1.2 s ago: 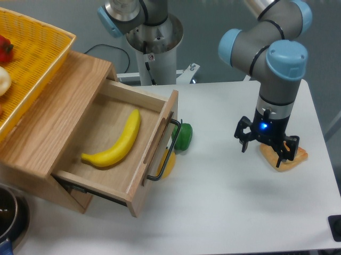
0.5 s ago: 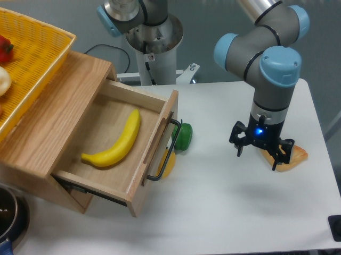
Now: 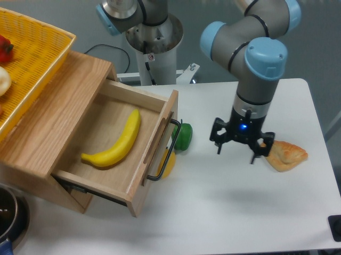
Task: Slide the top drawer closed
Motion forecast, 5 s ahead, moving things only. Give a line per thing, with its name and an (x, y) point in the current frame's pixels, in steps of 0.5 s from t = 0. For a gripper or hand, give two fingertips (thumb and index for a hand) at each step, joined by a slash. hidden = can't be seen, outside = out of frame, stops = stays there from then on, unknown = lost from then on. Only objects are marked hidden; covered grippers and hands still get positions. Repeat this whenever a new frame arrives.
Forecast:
wooden top drawer with black handle: (117, 145) (117, 145) (117, 145) (117, 145) (109, 142) (103, 140) (97, 138) (90, 135) (82, 132) (73, 129) (65, 127)
yellow banana: (118, 145) (118, 145) (118, 145) (118, 145) (111, 142) (104, 140) (99, 138) (92, 135) (84, 132) (79, 131) hidden
gripper: (252, 159)/(223, 152) (211, 154)/(204, 151) (193, 152)/(187, 150) (182, 152)/(176, 149) (171, 152)/(165, 149) (162, 153)/(155, 151) (154, 154)/(147, 151) (146, 155)/(140, 152) (133, 157)/(126, 154) (121, 158)/(114, 155) (111, 158)/(104, 155)

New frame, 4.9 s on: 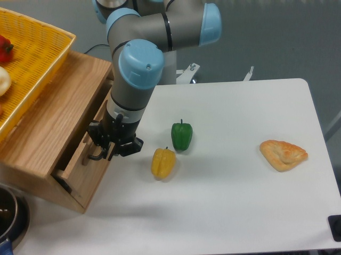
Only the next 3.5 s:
wooden top drawer with black handle: (66, 127) (60, 125) (56, 124) stops
human hand: outside outside outside outside outside outside (83, 205)/(89, 202) (84, 152)/(87, 148)
gripper: (113, 158)/(106, 155) (106, 158)/(99, 155) (100, 159)/(93, 156) (98, 158)/(91, 155) (106, 163)/(98, 160) (166, 167)/(156, 164) (257, 173)/(230, 163) (316, 174)/(288, 154)

